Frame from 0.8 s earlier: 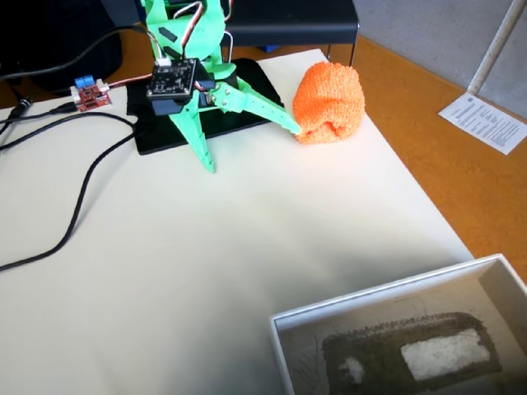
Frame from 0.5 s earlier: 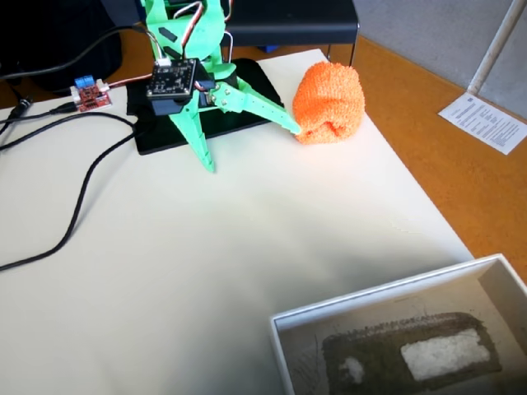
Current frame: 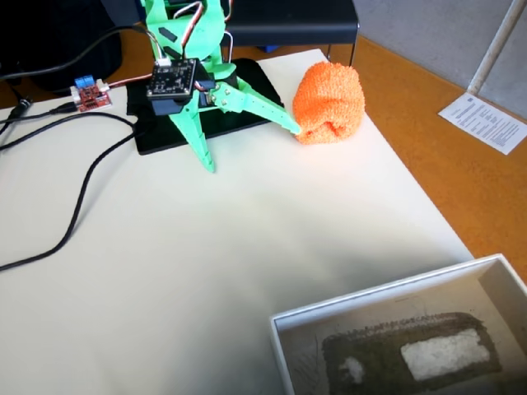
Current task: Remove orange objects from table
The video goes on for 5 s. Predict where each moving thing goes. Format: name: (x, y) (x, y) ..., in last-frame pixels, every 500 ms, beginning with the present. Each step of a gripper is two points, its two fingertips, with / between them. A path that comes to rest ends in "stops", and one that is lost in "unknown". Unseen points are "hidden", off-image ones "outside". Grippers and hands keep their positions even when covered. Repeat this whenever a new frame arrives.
fuzzy orange sock: (329, 104) (329, 104) (329, 104) (329, 104) (329, 104) (329, 104) (329, 104) (329, 104) (328, 106) (328, 114) (399, 176)
green robot gripper: (212, 172)/(300, 132) (212, 172)/(300, 132) (212, 172)/(300, 132) (213, 172)/(300, 130) (207, 170)/(299, 124) (221, 153)/(305, 96) (285, 113)/(330, 36) (310, 116)/(331, 41) (306, 136)/(319, 84) (309, 131)/(320, 101) (350, 178)/(376, 142)

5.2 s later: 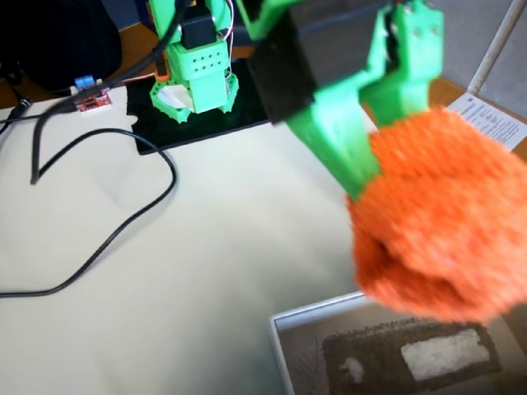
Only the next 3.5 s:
fuzzy orange sock: (445, 216) (479, 266) (505, 301) (492, 226) (465, 4) hidden hidden hidden
green robot gripper: (375, 212)/(412, 169) (419, 266)/(453, 224) (454, 303)/(486, 263) (451, 281)/(486, 243) outside (222, 197)/(301, 165) (211, 183)/(281, 163) (205, 173)/(270, 162)

